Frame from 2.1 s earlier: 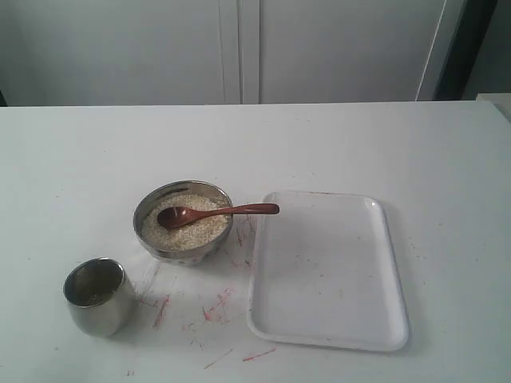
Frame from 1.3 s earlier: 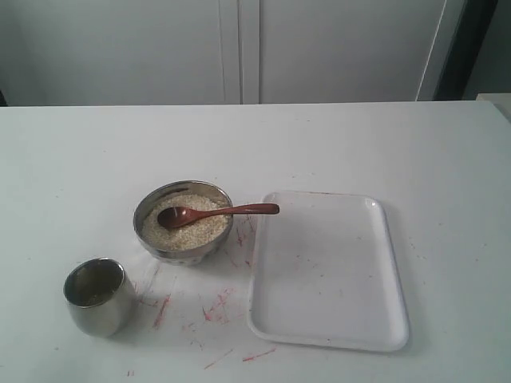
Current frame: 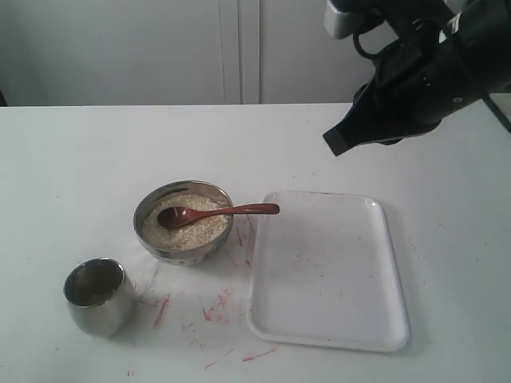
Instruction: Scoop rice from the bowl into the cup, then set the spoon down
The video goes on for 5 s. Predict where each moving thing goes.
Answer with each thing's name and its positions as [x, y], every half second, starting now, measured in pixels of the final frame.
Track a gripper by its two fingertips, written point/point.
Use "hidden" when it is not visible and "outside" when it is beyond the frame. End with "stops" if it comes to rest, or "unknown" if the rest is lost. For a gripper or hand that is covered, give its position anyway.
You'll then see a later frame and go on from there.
robot's right gripper: [345, 138]/[345, 138] [283, 180]/[283, 180] [249, 188]/[253, 180] [244, 207]/[254, 173] [237, 224]/[247, 192] [236, 221]/[246, 192] [249, 218]/[260, 191] [246, 228]/[257, 203] [246, 224]/[255, 203] [241, 225]/[250, 204] [239, 226]/[249, 206]

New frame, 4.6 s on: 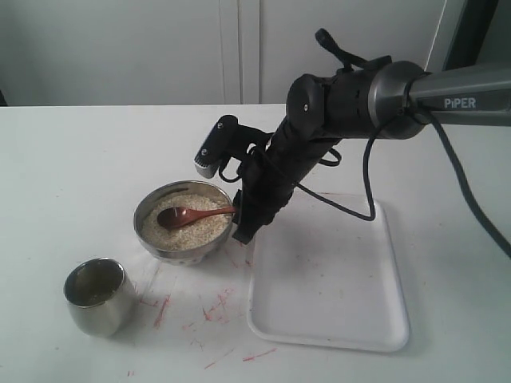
brown wooden spoon: [217, 213] [220, 208] [222, 203] [218, 201] [215, 209] [218, 207] [221, 204] [223, 209] [223, 219] [222, 227] [216, 232]
robot's right gripper: [240, 225]/[250, 205] [240, 225]/[249, 208] [242, 219]/[246, 209] [227, 218]/[233, 208] [258, 207]/[264, 192] [252, 209]/[252, 194] [252, 204]/[254, 191] [245, 215]/[246, 202] [250, 225]/[251, 212] [234, 234]/[237, 221] [237, 253]/[243, 242]

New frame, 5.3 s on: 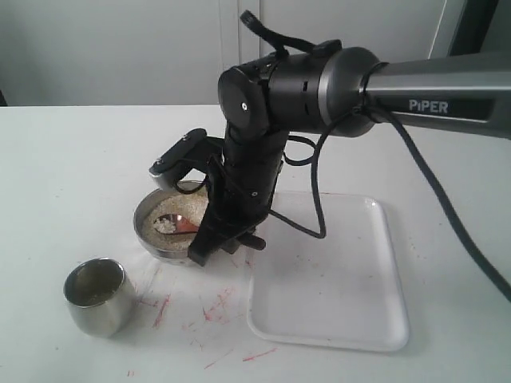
brown wooden spoon: [208, 233] [200, 197] hidden hidden hidden hidden [140, 275] [141, 271] [150, 265] [152, 267] [154, 263]
robot's right gripper: [228, 249]/[235, 239] [218, 219]/[226, 210] [239, 230]/[248, 218] [191, 320]/[206, 301] [167, 336]/[179, 318] [167, 307]/[176, 290] [170, 302]/[177, 285] [175, 296]/[181, 278] [183, 288]/[188, 270] [184, 284]/[187, 267] [185, 275]/[187, 257]

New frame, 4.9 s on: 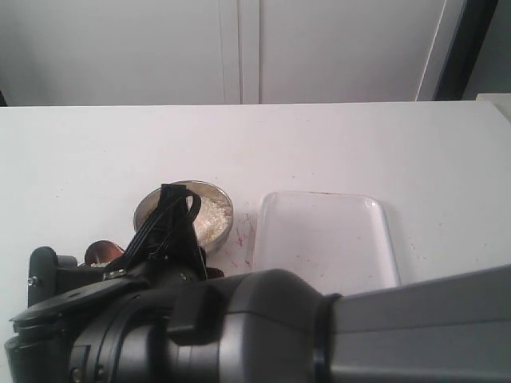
brown wooden spoon: [153, 264] [158, 256] [152, 256] [154, 248] [225, 246] [313, 244] [358, 245] [339, 249] [320, 253] [318, 256] [319, 260]
robot's right gripper: [185, 276]/[187, 259] [189, 266]/[189, 248] [179, 263]/[177, 245] [180, 258]/[178, 241] [189, 248]/[195, 228] [340, 201]/[359, 192] [335, 248]/[352, 248] [325, 254]/[340, 253] [311, 276]/[324, 275] [307, 275]/[321, 274] [318, 279]/[331, 279]

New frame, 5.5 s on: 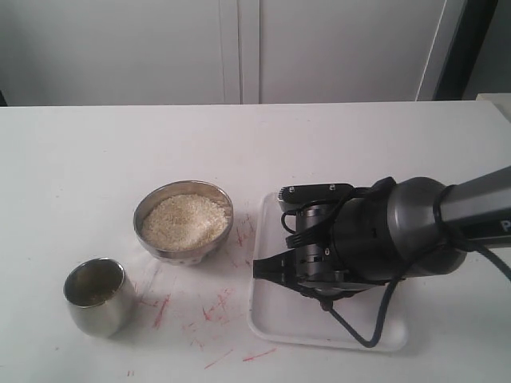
robot's right gripper: [317, 278]/[332, 278] [312, 273]/[332, 273] [322, 239]/[345, 233] [454, 231]/[479, 218] outside outside outside outside outside outside outside

